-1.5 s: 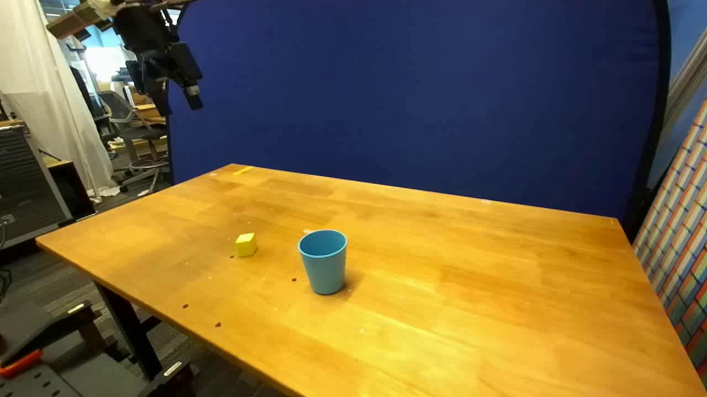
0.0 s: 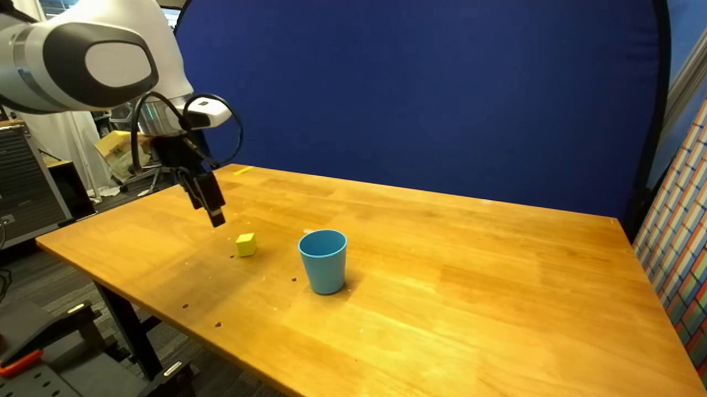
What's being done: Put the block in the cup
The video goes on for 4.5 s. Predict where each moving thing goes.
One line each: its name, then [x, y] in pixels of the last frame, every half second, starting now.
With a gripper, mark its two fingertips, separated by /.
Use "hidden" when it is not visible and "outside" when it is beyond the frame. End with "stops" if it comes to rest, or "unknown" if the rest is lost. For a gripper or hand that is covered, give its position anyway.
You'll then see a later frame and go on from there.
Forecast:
small yellow block: [246, 245] [246, 245] [246, 245] [256, 243] [266, 242] [277, 232] [290, 216] [303, 205] hidden hidden
gripper: [218, 224]/[200, 208] [258, 234]/[243, 215] [253, 251]/[240, 232] [257, 253]/[251, 243] [261, 259]/[258, 250] [314, 220]/[312, 209] [321, 195]/[321, 184] [313, 219]/[315, 206] [314, 228]/[315, 203] [302, 178]/[292, 156]

